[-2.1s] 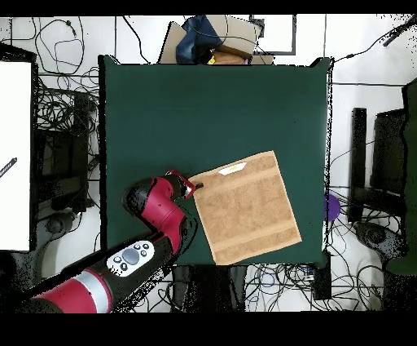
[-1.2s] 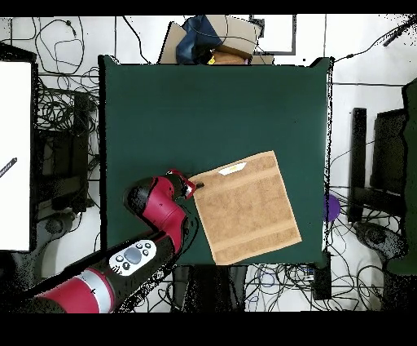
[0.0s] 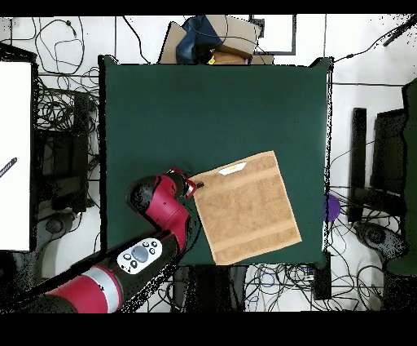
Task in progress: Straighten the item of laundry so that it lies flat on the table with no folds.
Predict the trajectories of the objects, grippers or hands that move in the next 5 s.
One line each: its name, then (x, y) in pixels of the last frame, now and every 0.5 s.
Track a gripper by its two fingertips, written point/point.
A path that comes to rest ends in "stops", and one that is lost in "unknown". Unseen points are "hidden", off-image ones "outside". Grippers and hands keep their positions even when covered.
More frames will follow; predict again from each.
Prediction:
tan towel: (245, 209) (245, 209) (245, 209) (245, 209) (246, 208) (245, 208) (244, 207) (241, 203) (236, 198) (235, 194) (235, 194)
gripper: (191, 174)/(200, 181) (194, 178)/(195, 178) (194, 178)/(194, 178) (194, 178)/(194, 178) (195, 176)/(195, 176) (194, 175)/(194, 175) (194, 174)/(194, 174) (192, 170)/(192, 170) (191, 161)/(191, 161) (191, 155)/(191, 155) (191, 153)/(191, 153)

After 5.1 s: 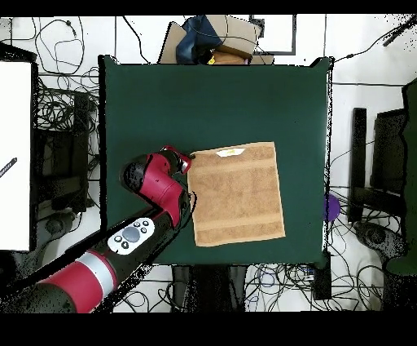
tan towel: (235, 194) (236, 194) (240, 194) (247, 192) (251, 193) (251, 191) (248, 187) (244, 183) (240, 181) stops
gripper: (191, 153)/(191, 153) (191, 153)/(191, 153) (198, 151)/(198, 151) (224, 146)/(224, 146) (246, 152)/(246, 152) (240, 151)/(240, 151) (224, 140)/(224, 140) (218, 132)/(218, 132) (206, 134)/(206, 134) (197, 133)/(209, 137) (199, 134)/(210, 138)

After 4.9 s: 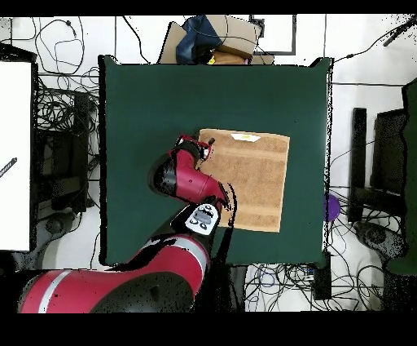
gripper: (199, 133)/(210, 137) (215, 160)/(227, 164) (239, 178)/(251, 182) (259, 179)/(271, 183) (250, 177)/(261, 181) (234, 181)/(246, 184) (218, 181)/(230, 182) (209, 184)/(221, 184) (214, 191)/(214, 191) (213, 191)/(213, 191) (209, 187)/(209, 187)

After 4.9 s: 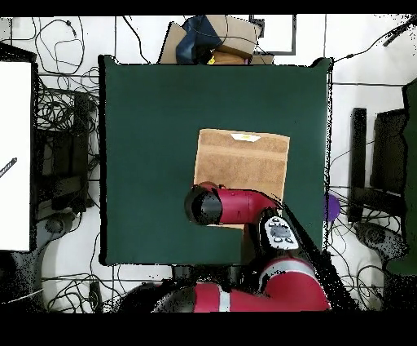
gripper: (209, 188)/(209, 188) (206, 193)/(206, 193) (204, 208)/(204, 208) (203, 223)/(203, 223) (201, 237)/(201, 237) (195, 242)/(195, 242) (192, 246)/(192, 246) (195, 243)/(195, 243) (200, 237)/(200, 237) (208, 234)/(208, 234) (210, 232)/(210, 232)

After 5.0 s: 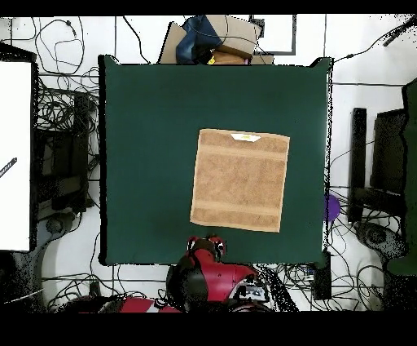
gripper: (210, 232)/(210, 232) (211, 229)/(211, 229) (208, 228)/(208, 228) (207, 232)/(207, 232) (207, 232)/(207, 232) (211, 228)/(211, 228) (216, 223)/(216, 223) (213, 224)/(213, 224) (210, 239)/(210, 239) (209, 251)/(209, 251) (216, 252)/(216, 252)

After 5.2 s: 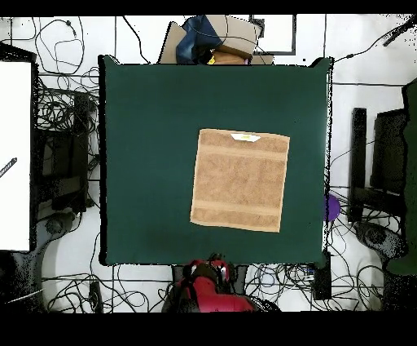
gripper: (216, 252)/(216, 252) (209, 270)/(209, 270) (204, 271)/(204, 271) (201, 274)/(201, 274) (200, 264)/(200, 264) (201, 246)/(201, 246) (200, 228)/(200, 228) (201, 213)/(201, 213) (201, 209)/(201, 209) (197, 213)/(197, 213) (192, 212)/(192, 212)

